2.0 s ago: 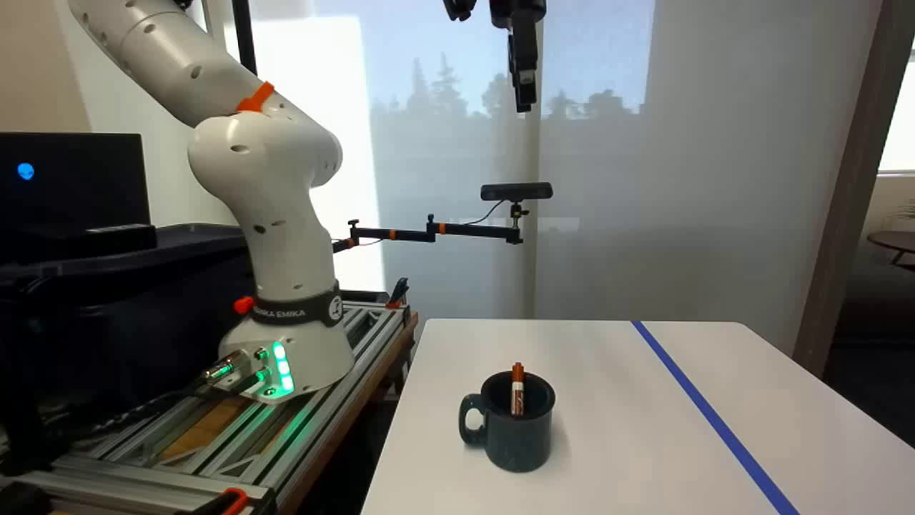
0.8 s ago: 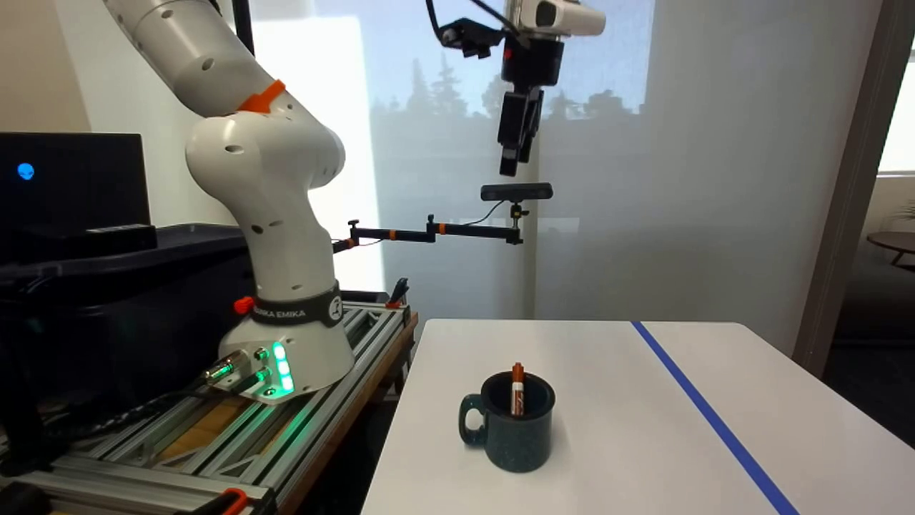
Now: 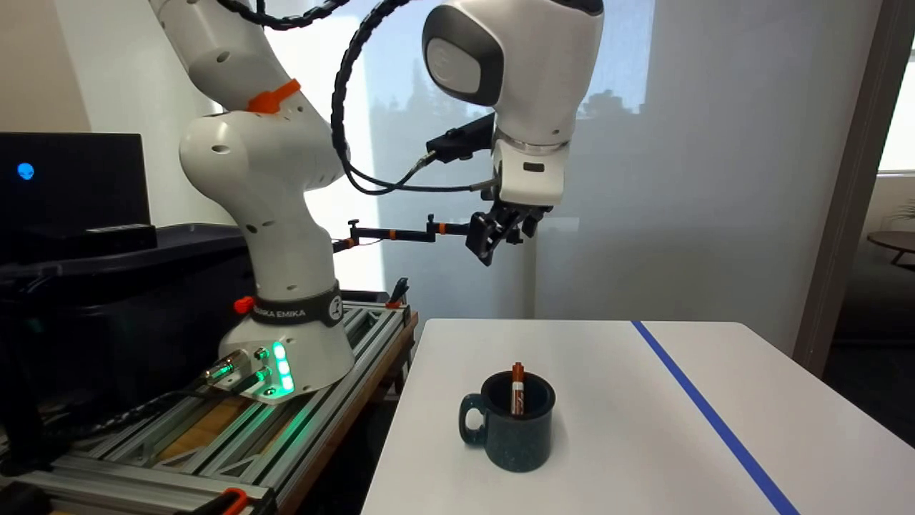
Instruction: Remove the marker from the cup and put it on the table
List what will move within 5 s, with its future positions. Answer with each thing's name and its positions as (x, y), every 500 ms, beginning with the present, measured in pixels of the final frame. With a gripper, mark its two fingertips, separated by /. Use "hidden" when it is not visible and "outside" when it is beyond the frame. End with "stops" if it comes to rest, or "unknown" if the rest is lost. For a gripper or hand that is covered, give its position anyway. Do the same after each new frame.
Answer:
gripper: (485, 263)/(525, 237) (509, 290)/(560, 268) (507, 313)/(565, 304) (496, 324)/(554, 322) (494, 342)/(535, 345) (493, 358)/(530, 362) (495, 374)/(533, 379) (491, 380)/(529, 386) (492, 388)/(528, 394) (496, 390)/(529, 395) (509, 388)/(526, 390)

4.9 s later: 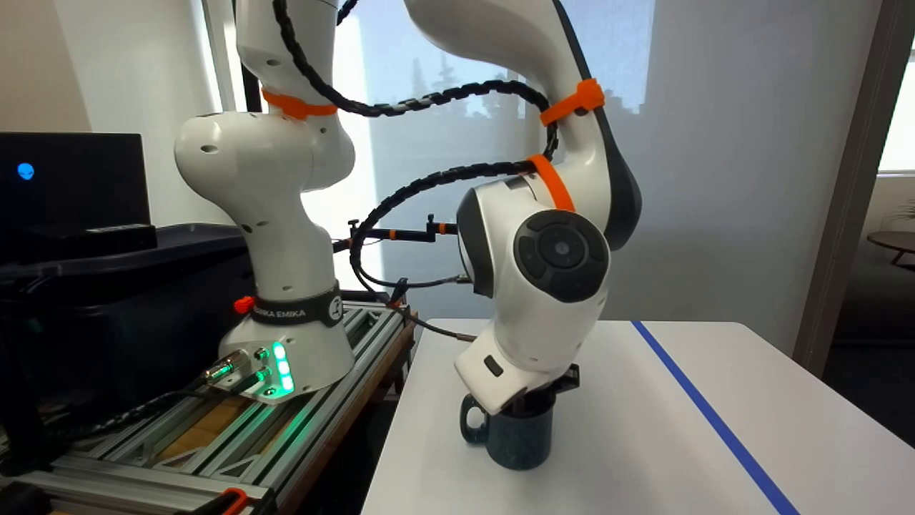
brown-capped marker: (522, 406) (526, 394) (554, 386) (583, 378) (609, 376) (613, 419) (617, 462) (623, 465) (630, 452) (623, 450) (616, 450)
gripper: (506, 389)/(528, 391) (516, 381)/(529, 382) (532, 326)/(544, 326) (576, 311)/(589, 308) (593, 354)/(607, 353) (599, 405)/(613, 405) (598, 446)/(612, 446) (607, 446)/(621, 444) (610, 430)/(622, 426) (602, 430)/(613, 425) (583, 427)/(609, 416)

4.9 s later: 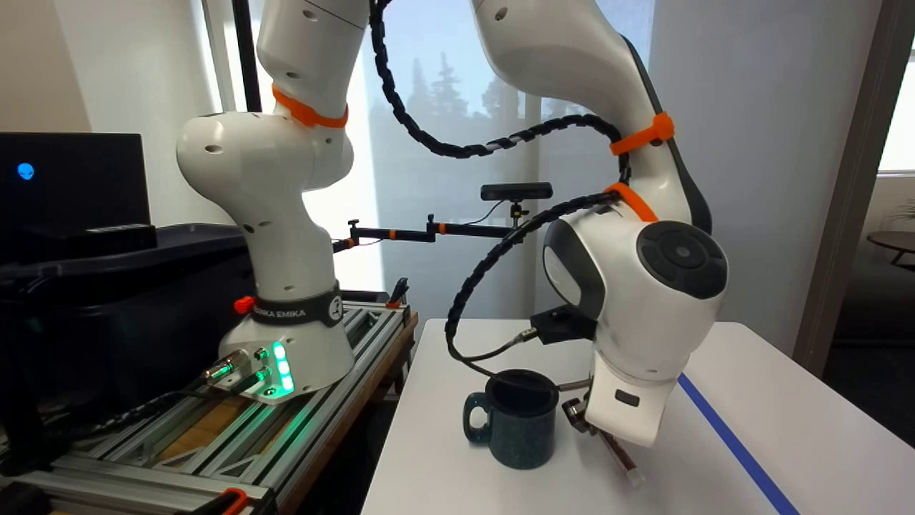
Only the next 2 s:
gripper: (590, 429)/(608, 421) (574, 415)/(616, 389) (574, 364)/(607, 330) (561, 332)/(573, 301) (561, 326)/(568, 298)

